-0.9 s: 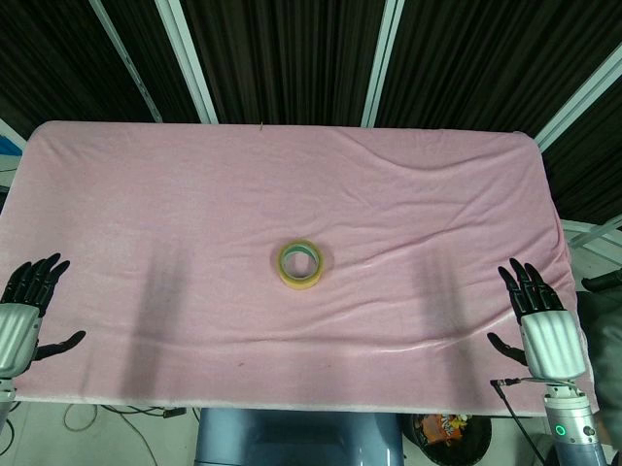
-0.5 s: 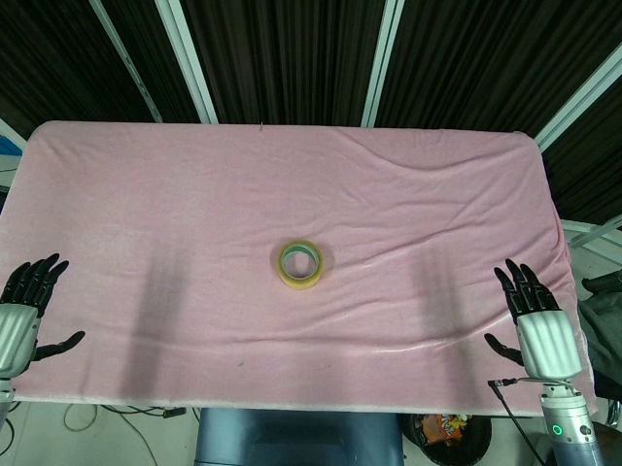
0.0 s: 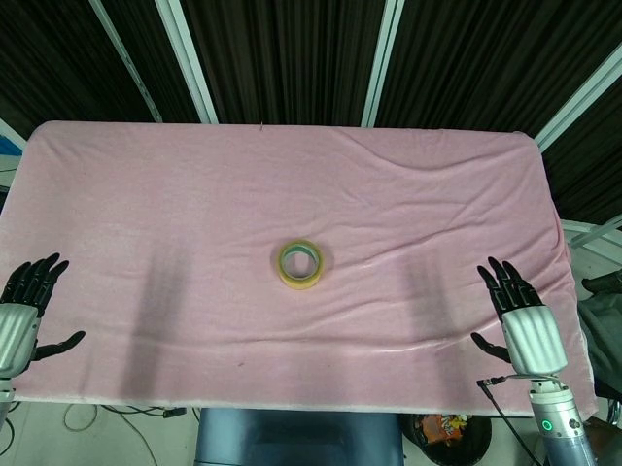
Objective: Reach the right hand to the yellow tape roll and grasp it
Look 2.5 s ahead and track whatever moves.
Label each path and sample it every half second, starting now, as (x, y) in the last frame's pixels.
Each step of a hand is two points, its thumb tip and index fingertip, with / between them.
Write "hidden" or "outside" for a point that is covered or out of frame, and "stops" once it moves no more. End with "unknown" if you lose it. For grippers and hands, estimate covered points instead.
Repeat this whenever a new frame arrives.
yellow tape roll: (299, 264) (299, 264) (299, 264) (299, 264) (284, 256) (304, 263)
right hand: (471, 334)/(478, 266) (393, 317)/(379, 255) (323, 298)/(297, 239) (303, 288)/(275, 235) (283, 282)/(263, 236) (301, 292)/(285, 237)

